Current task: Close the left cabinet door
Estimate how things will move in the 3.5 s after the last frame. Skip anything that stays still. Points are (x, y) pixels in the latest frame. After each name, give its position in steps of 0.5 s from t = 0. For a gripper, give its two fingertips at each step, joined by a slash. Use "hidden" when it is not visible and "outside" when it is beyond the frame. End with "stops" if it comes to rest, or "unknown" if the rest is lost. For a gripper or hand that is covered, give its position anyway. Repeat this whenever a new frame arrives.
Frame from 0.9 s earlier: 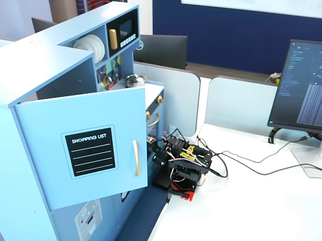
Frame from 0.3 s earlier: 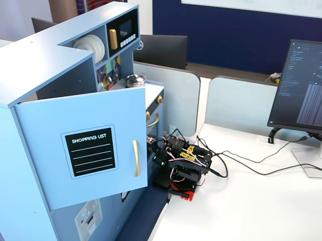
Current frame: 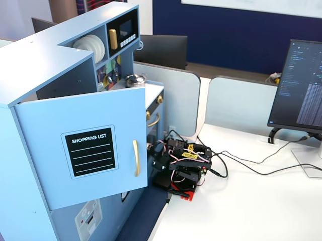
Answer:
light blue cabinet door with shopping list: (88, 146) (88, 146) (88, 146) (85, 142) (76, 136) (65, 130) stops
black robot gripper: (150, 176)/(152, 177) (149, 188)/(155, 191) (156, 192)/(165, 194) (140, 184)/(148, 188) (116, 164)/(122, 171) (101, 149)/(104, 154) (127, 161)/(129, 164) (147, 167)/(149, 169)

